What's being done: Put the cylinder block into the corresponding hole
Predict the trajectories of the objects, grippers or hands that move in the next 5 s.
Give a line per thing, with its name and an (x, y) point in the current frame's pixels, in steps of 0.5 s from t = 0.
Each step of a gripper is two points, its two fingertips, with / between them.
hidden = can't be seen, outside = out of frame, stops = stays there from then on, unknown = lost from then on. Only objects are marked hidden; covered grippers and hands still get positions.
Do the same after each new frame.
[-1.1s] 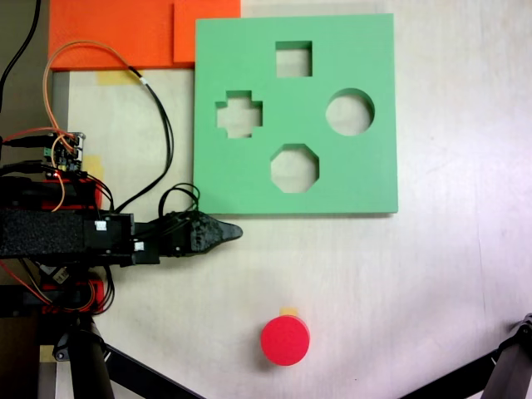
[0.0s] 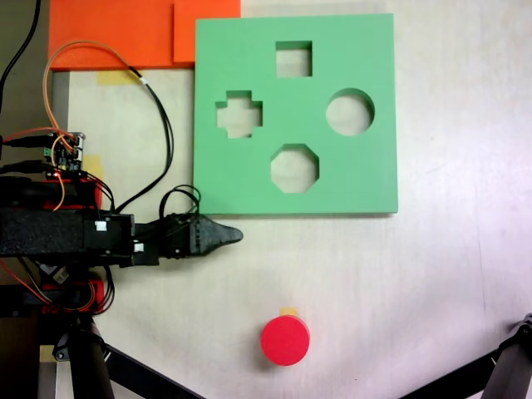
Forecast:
red cylinder block: (285, 340) (285, 340) (285, 340) (285, 340) (285, 341) (286, 344) (292, 348) (295, 303) (309, 169) (345, 109) (356, 95)
black robot gripper: (242, 235)/(241, 236) (244, 254)/(234, 295) (249, 255)/(222, 313) (267, 272)/(204, 343) (300, 305)/(235, 368) (317, 332)/(259, 387) (318, 331)/(284, 379) (320, 283)/(294, 337) (323, 145)/(326, 203) (344, 82)/(367, 137) (352, 67)/(377, 116)

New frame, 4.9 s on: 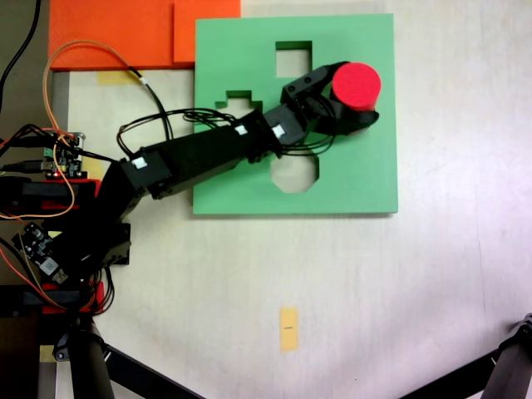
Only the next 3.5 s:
red cylinder block: (356, 94) (356, 97) (354, 104) (352, 108) stops
black robot gripper: (352, 66)/(377, 116) (352, 70)/(377, 119) (341, 83)/(360, 146) (315, 127)/(328, 184) (274, 214)/(278, 230) (242, 245)/(243, 244) stops

